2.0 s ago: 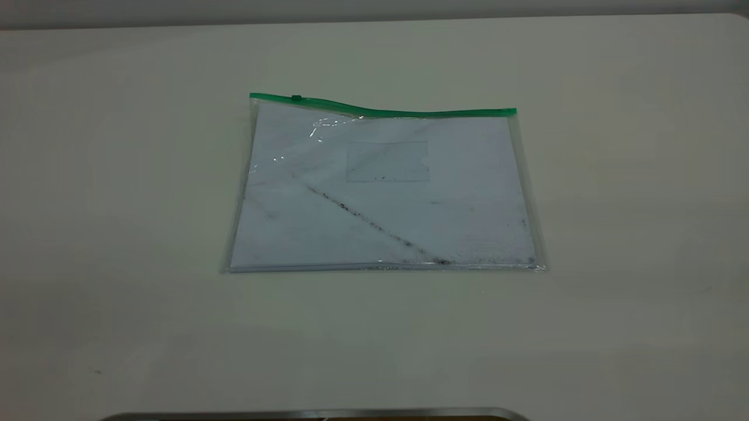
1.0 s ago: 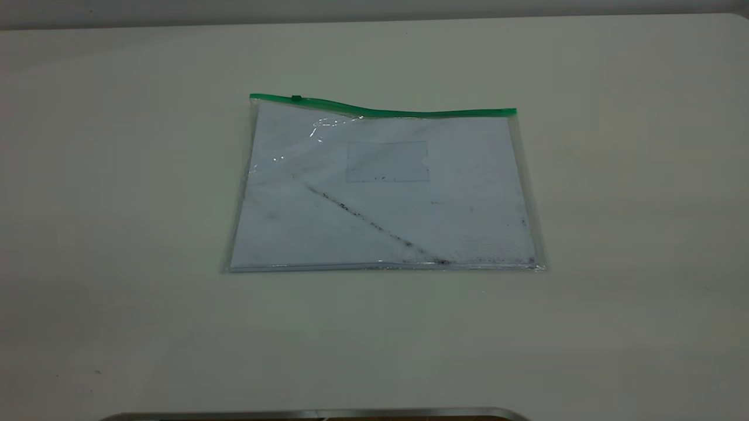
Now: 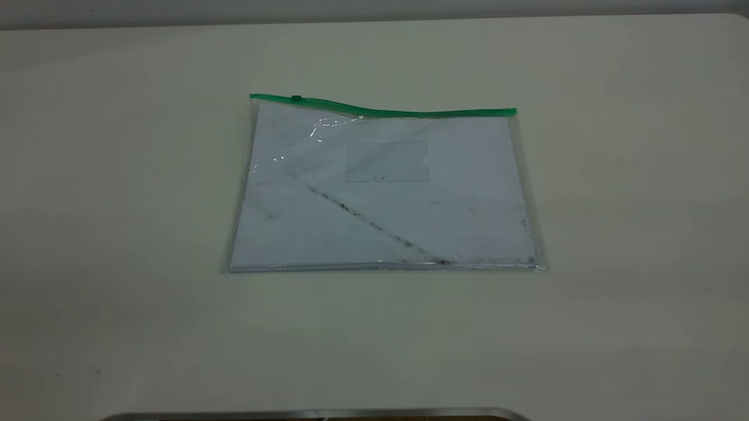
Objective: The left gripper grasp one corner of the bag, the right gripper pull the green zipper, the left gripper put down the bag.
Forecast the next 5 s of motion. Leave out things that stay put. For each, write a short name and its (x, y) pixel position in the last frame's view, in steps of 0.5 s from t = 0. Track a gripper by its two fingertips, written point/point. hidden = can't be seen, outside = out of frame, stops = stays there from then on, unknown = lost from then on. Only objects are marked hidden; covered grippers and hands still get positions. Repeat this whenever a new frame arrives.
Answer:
clear document bag with green zipper: (384, 188) (384, 188) (384, 188) (384, 188) (384, 188) (384, 188) (384, 188) (377, 184) (354, 173) (360, 171) (366, 173)
robot's left gripper: outside outside outside outside (83, 32)/(132, 26) (189, 97)/(225, 89) (239, 121)/(269, 110) (282, 133)/(298, 130) (273, 79)/(275, 81) (310, 69)/(310, 73) (311, 71)/(311, 75)
robot's right gripper: outside outside outside outside outside outside outside outside outside (332, 31)/(351, 18) (320, 37)/(341, 26)

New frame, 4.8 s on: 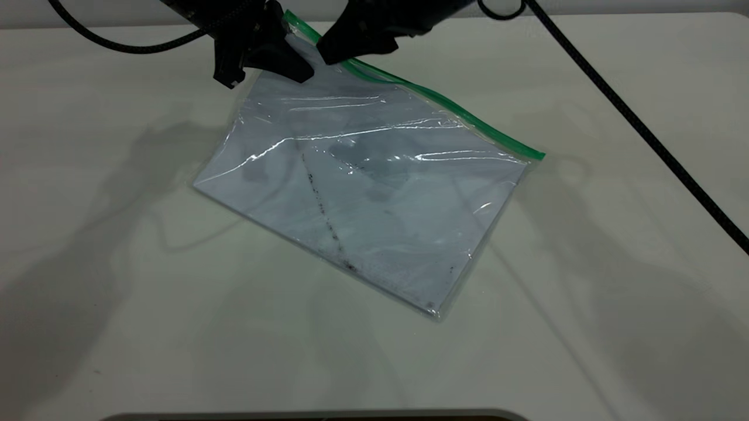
clear document bag with green zipper: (364, 171) (369, 175) (374, 179) (376, 181) (376, 181) (376, 181) (371, 174) (360, 162) (354, 152) (346, 140) (335, 108)
robot's left gripper: (311, 70)/(310, 74) (314, 72)/(314, 76) (328, 75)/(328, 79) (328, 73)/(327, 78) (328, 73)/(327, 78) (327, 73)/(326, 78) (329, 64)/(329, 68) (320, 42)/(320, 45) (326, 28)/(326, 30) (324, 17)/(324, 20) outside
robot's right gripper: (320, 50)/(340, 39) (320, 33)/(342, 21) (326, 46)/(345, 32) (333, 55)/(347, 44) (337, 62)/(347, 55) (343, 58)/(345, 57) (349, 54)/(350, 53) (365, 55)/(367, 54) (385, 54)/(386, 54) (408, 74)/(410, 73) (471, 93)/(472, 92)

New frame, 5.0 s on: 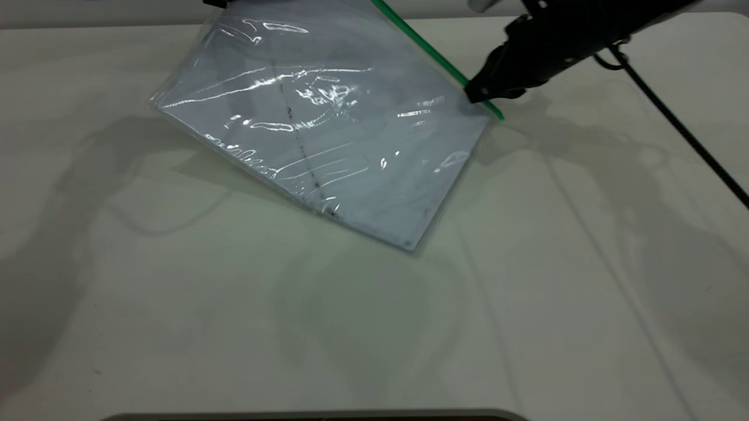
clear document bag with green zipper: (335, 108) (330, 101) (366, 172) (373, 190) stops
robot's left gripper: outside outside (300, 73)/(302, 74) outside outside outside outside outside outside outside outside
robot's right gripper: (471, 93)/(472, 92) (495, 96)/(500, 93) outside outside outside outside outside outside outside outside outside

